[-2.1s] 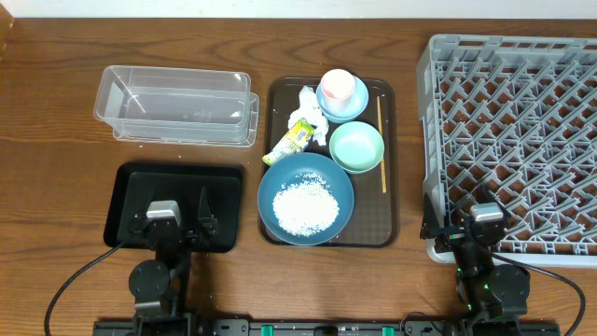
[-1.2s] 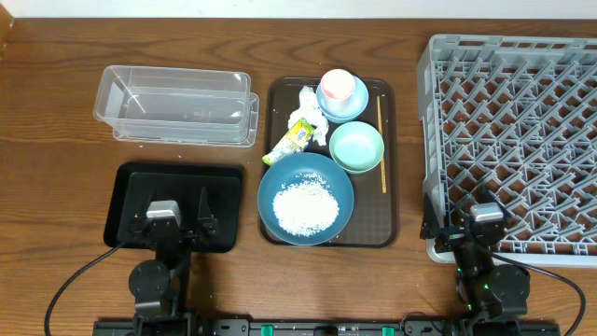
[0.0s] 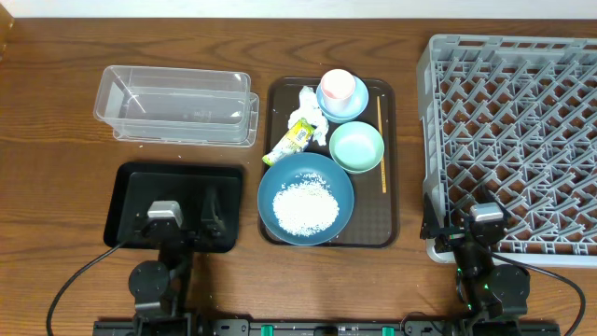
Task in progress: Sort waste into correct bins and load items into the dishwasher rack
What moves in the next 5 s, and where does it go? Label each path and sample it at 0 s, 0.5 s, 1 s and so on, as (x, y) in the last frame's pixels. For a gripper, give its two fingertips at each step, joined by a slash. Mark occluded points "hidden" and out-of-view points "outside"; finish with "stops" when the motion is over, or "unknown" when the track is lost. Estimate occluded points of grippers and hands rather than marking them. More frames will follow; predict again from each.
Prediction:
robot's left gripper: (168, 190)/(214, 191) (238, 202)/(253, 212) (244, 205)/(258, 217) (221, 212)/(252, 203) (231, 203)/(266, 205) (253, 216)/(297, 223) (288, 202)/(334, 202) (313, 203)/(358, 212) (327, 201)/(370, 215) (330, 203)/(363, 214) (335, 206)/(361, 215)

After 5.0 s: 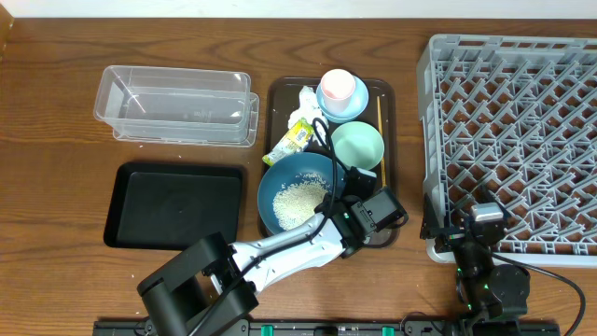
large dark blue plate: (306, 199) (306, 199) (305, 199) (304, 199) (303, 199) (301, 198) (296, 198) (284, 194) (239, 176) (216, 181) (213, 181)
pile of white rice: (305, 206) (305, 206) (304, 206) (303, 206) (302, 206) (301, 205) (297, 205) (285, 201) (239, 186) (217, 196) (208, 198)
robot's left gripper: (335, 206)/(361, 215) (335, 209)/(359, 217) (338, 210)/(357, 216) (342, 211)/(353, 214) (344, 212)/(347, 213) (344, 211)/(345, 211) (340, 213)/(341, 213) (337, 202)/(338, 202) (288, 166)/(289, 166) (256, 154)/(257, 154) (252, 153)/(253, 152)

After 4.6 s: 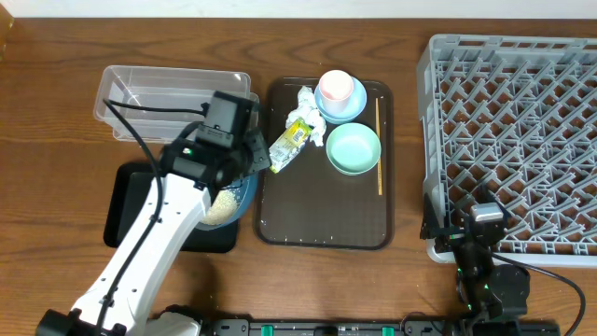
large dark blue plate: (213, 183) (213, 180) (213, 177) (212, 177) (203, 181) (193, 182) (188, 186) (183, 189) (185, 196) (197, 201) (229, 215)
pile of white rice: (213, 199) (207, 198) (200, 197) (193, 199) (188, 210) (191, 212) stops
robot's left gripper: (255, 154)/(256, 154) (244, 149)/(245, 148) (234, 147)/(235, 147) (220, 143)/(221, 143) (204, 151)/(204, 150) (183, 151)/(183, 150) (175, 153)/(175, 152) (166, 158)/(165, 157) (174, 169)/(174, 169) (188, 177)/(188, 177) (251, 225)/(252, 225)

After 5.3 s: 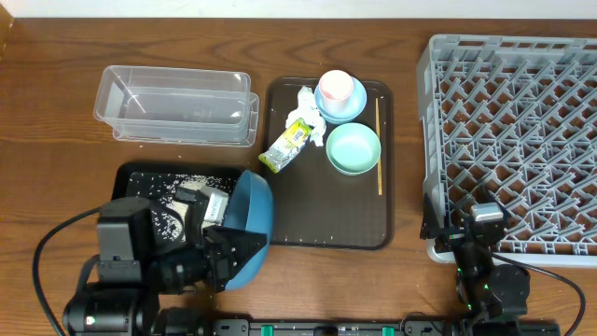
large dark blue plate: (247, 230) (252, 222) (303, 203) (313, 199) (307, 200) stops
robot's left gripper: (264, 239)/(265, 239) (288, 225)/(289, 226) (344, 222)/(345, 222) (357, 210)/(358, 211) (345, 208)/(360, 214) (339, 190)/(368, 201) (302, 161)/(343, 173) (272, 125)/(320, 130) (281, 96)/(322, 99) (284, 123)/(321, 126) (284, 131)/(320, 134)

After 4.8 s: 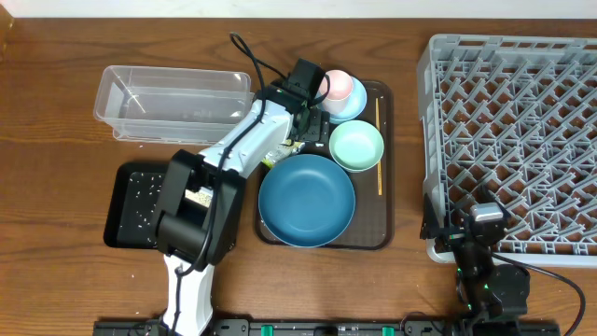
yellow-green snack wrapper: (286, 147) (287, 147) (287, 147) (280, 143) (242, 118) (204, 93) (180, 91) (179, 110) (176, 115) stops
robot's left gripper: (284, 128)/(320, 132) (288, 128)/(318, 131) (301, 130)/(307, 131) (298, 129)/(299, 129) (282, 97)/(283, 97) (202, 46)/(203, 46) (147, 62)/(155, 54) (171, 77)/(185, 62) (254, 101)/(274, 95) (279, 124)/(303, 124) (291, 132)/(313, 135)

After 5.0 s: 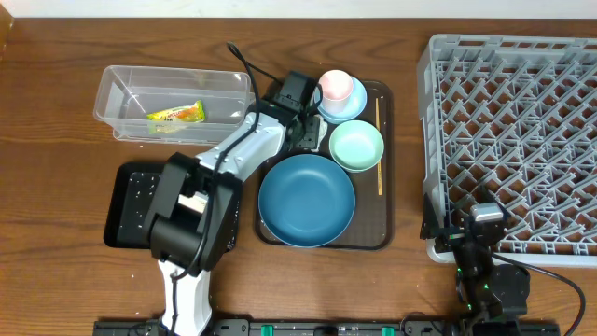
larger crumpled white napkin: hidden hidden (295, 132) (289, 134) (290, 134) (290, 132) (245, 69) (214, 75) (190, 101) (181, 112) (181, 112)
robot's left gripper: (291, 132)/(313, 135) (302, 132)/(303, 132) (297, 96)/(298, 96) (275, 102)/(302, 105) (278, 122)/(302, 126) (285, 125)/(291, 126) (265, 70)/(266, 70) (172, 79)/(181, 72) (169, 98)/(188, 81) (225, 98)/(248, 87) (285, 123)/(311, 120)

